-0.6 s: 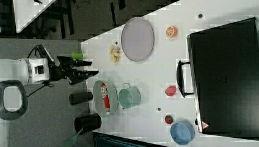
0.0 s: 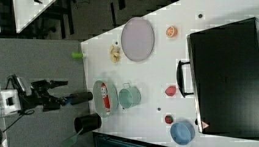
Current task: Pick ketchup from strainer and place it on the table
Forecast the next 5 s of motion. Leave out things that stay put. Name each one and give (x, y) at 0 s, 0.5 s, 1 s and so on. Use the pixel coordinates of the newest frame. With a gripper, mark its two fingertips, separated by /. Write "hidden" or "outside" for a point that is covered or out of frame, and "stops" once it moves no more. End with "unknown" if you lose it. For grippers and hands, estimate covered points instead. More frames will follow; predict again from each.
red ketchup bottle: (105, 97) (105, 97) (105, 97) (105, 97) (105, 97) (105, 97) (102, 97) (90, 94) (90, 90) (114, 84) (138, 78)
black robot gripper: (68, 83)/(72, 100) (72, 97)/(78, 103) (79, 104)/(86, 104) (91, 103)/(97, 102) (104, 101)/(108, 100) (104, 99)/(108, 98) (102, 98)/(105, 97) (90, 96)/(94, 95) (90, 93)/(94, 93) (113, 85)/(117, 89) (136, 77)/(140, 85)

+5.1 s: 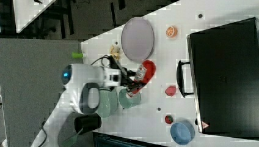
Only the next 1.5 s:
red ketchup bottle: (143, 76) (149, 79) (155, 82) (161, 84)
black robot gripper: (142, 76)/(146, 84) (123, 70)/(129, 80) (104, 65)/(113, 77) (85, 60)/(96, 74)

